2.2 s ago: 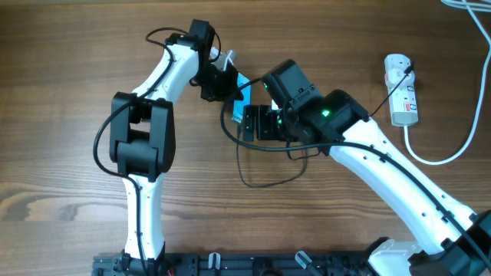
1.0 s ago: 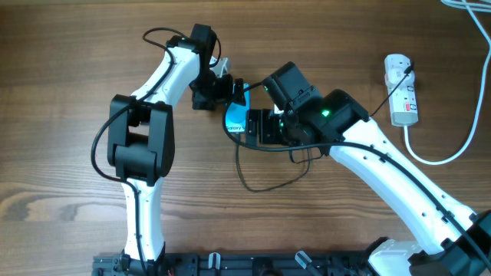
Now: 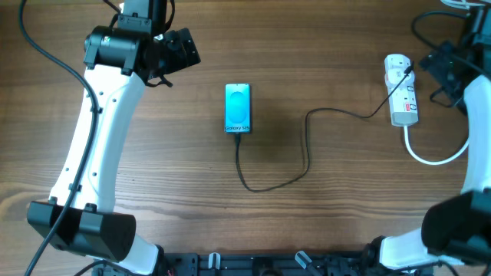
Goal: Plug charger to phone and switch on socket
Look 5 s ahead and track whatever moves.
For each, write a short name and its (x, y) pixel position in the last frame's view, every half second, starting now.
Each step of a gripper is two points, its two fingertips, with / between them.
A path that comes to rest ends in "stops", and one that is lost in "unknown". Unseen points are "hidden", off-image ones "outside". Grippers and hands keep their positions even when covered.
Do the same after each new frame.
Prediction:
robot's right gripper: (439, 66)/(469, 97) (428, 92)/(460, 112) (420, 85)/(450, 105) (413, 87)/(442, 108) (414, 88)/(442, 109) (413, 88)/(441, 109) (412, 87)/(439, 109) (412, 87)/(439, 109) (410, 88)/(438, 109) (405, 88)/(433, 110) (428, 83)/(464, 110)

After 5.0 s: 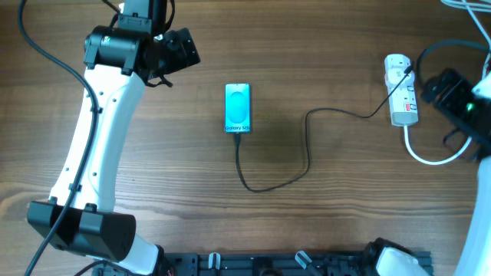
robot's right gripper: (428, 83)/(464, 110) (385, 152)/(417, 178) (382, 158)/(414, 185) (379, 159)/(413, 183) (376, 158)/(414, 175) (345, 168)/(385, 162) (336, 164)/(374, 151) (336, 148)/(376, 133) (340, 144)/(383, 131) (349, 143)/(391, 139) (351, 142)/(393, 139)

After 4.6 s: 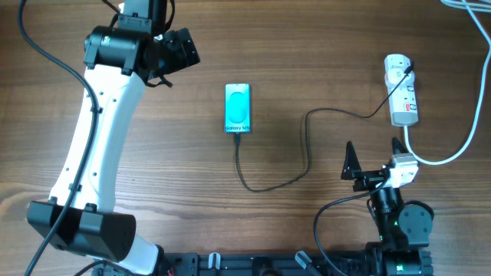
robot's left gripper: (147, 68)/(188, 53) (147, 68)/(188, 53) (147, 68)/(188, 53) (147, 68)/(188, 53) (147, 68)/(188, 53) (145, 79)/(187, 64) (138, 120)/(180, 107) (132, 138)/(175, 125) (143, 159)/(183, 156) (137, 162)/(176, 157) (128, 152)/(167, 147)

